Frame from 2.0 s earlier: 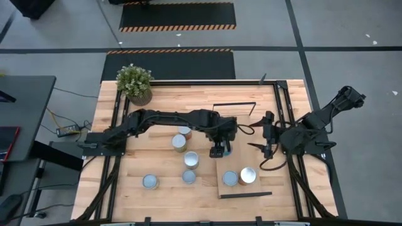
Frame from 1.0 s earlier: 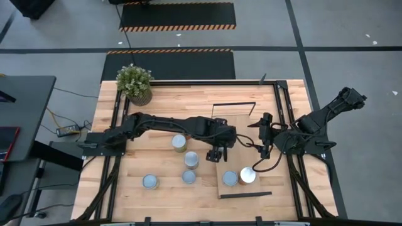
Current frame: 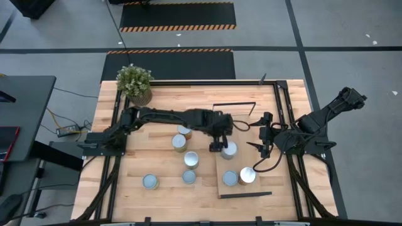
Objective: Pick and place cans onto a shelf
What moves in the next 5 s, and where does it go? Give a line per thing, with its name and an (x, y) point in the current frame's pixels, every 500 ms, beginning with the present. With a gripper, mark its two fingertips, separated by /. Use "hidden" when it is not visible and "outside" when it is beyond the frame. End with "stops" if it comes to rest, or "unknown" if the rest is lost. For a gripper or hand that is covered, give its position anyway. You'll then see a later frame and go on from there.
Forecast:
grey-blue tin can: (229, 150) (239, 159) (245, 159) stops
pale-labelled tin can: (191, 161) (191, 161) (191, 161) (191, 161) hidden hidden hidden hidden hidden (212, 158) (223, 163)
robot's left gripper: (224, 128)/(224, 144) (233, 136)/(231, 153) (240, 141)/(238, 158) (216, 147)/(212, 164) (194, 153)/(191, 170) (188, 149)/(185, 166) (189, 149)/(185, 165) (193, 151)/(190, 166) (197, 149)/(195, 162) (205, 146)/(203, 160) (221, 153)/(219, 167)

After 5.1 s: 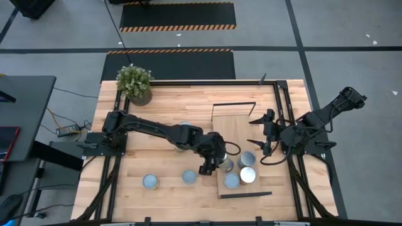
robot's left gripper: (221, 153)/(219, 166) (226, 150)/(223, 164) (217, 152)/(215, 166) (219, 154)/(216, 167) (222, 152)/(220, 166) (222, 152)/(219, 166) (223, 153)/(219, 167) (224, 153)/(219, 170) (223, 153)/(216, 169) (221, 144)/(217, 160) (227, 144)/(224, 161)

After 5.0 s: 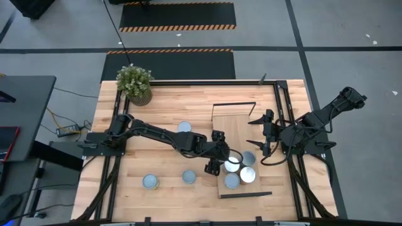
green-labelled tin can: (179, 143) (179, 143) hidden (179, 143) (180, 143) (182, 141) (187, 145) (192, 149) (208, 147) (221, 144) (222, 145)
robot's left gripper: (227, 144)/(224, 161) (211, 134)/(210, 151) (187, 136)/(189, 154) (167, 139)/(173, 154) (173, 137)/(182, 149) (179, 135)/(188, 148) (180, 134)/(189, 146) (190, 142)/(197, 152) (219, 135)/(223, 148) (224, 135)/(227, 148) (226, 137)/(228, 152)

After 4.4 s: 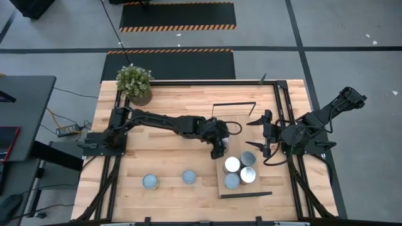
green-labelled tin can: (221, 144) (222, 145) (223, 145) (224, 146) (228, 147) (239, 148) (242, 147) stops
robot's left gripper: (223, 135)/(226, 148) (226, 138)/(227, 151) (226, 135)/(227, 152) (221, 133)/(220, 150) (214, 128)/(217, 144) (228, 133)/(230, 149) (233, 132)/(235, 148) (225, 126)/(226, 144) (193, 129)/(196, 146) (174, 128)/(180, 144) (179, 124)/(185, 138)

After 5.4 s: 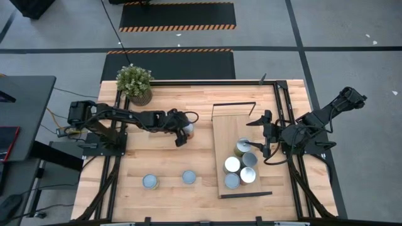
orange-labelled tin can: (187, 131) (194, 134) (207, 139) (220, 147) (225, 151) (224, 150) (225, 150) (228, 151) stops
robot's left gripper: (185, 122)/(190, 136) (191, 126)/(194, 137) (206, 129)/(208, 142) (227, 144)/(226, 157) (227, 143)/(226, 158) (223, 142)/(220, 157) (218, 133)/(217, 148) (223, 136)/(222, 149) (218, 137)/(217, 149) (214, 136)/(214, 149) (217, 140)/(217, 153)
robot's right gripper: (245, 142)/(246, 125) (245, 142)/(246, 125) (245, 142)/(247, 124) (245, 141)/(246, 124) (245, 141)/(247, 124) (245, 141)/(246, 124) (245, 141)/(246, 124) (245, 141)/(246, 124) (256, 146)/(258, 130) (262, 154)/(264, 140) (254, 159)/(256, 144)

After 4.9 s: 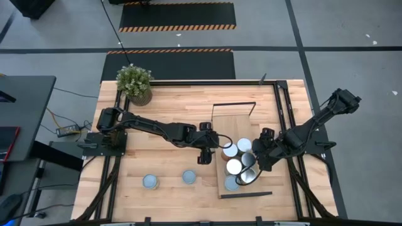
robot's left gripper: (215, 138)/(215, 151) (218, 141)/(218, 154) (216, 145)/(215, 159) (215, 141)/(215, 154) (213, 140)/(213, 154) (212, 140)/(212, 153) (213, 140)/(214, 154) (219, 141)/(220, 154) (216, 140)/(216, 154) (195, 163)/(196, 177) (181, 173)/(184, 187)
robot's right gripper: (255, 158)/(257, 144) (252, 160)/(253, 145) (257, 155)/(258, 140) (256, 137)/(261, 125) (247, 130)/(256, 122) (241, 136)/(249, 128) (243, 140)/(250, 131) (246, 137)/(253, 128) (248, 138)/(254, 127) (244, 135)/(250, 121) (240, 133)/(245, 118)

